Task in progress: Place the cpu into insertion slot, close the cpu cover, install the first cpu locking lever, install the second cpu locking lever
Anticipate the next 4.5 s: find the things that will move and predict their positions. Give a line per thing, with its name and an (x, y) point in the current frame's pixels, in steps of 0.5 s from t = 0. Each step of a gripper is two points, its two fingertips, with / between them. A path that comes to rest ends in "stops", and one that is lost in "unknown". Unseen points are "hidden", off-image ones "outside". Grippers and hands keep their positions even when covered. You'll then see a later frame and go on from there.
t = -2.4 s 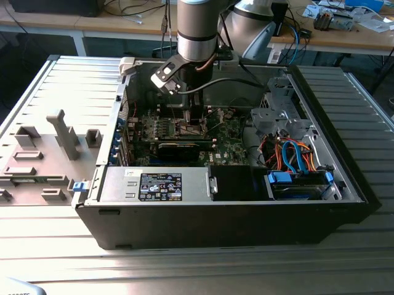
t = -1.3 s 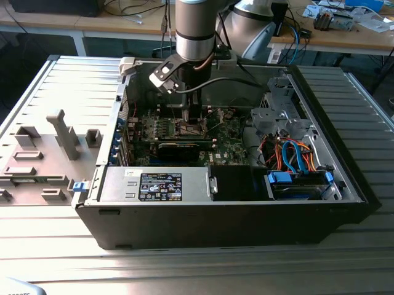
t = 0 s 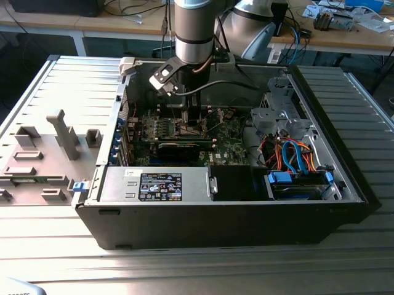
silver cpu chip: (191, 116) (191, 117) (191, 118) (191, 120) (191, 122) (190, 124) stops
gripper: (192, 125)/(191, 113) (192, 125)/(191, 114) (192, 126)/(191, 115) (192, 128)/(190, 117) (191, 130)/(190, 119) (190, 132)/(190, 121) stops

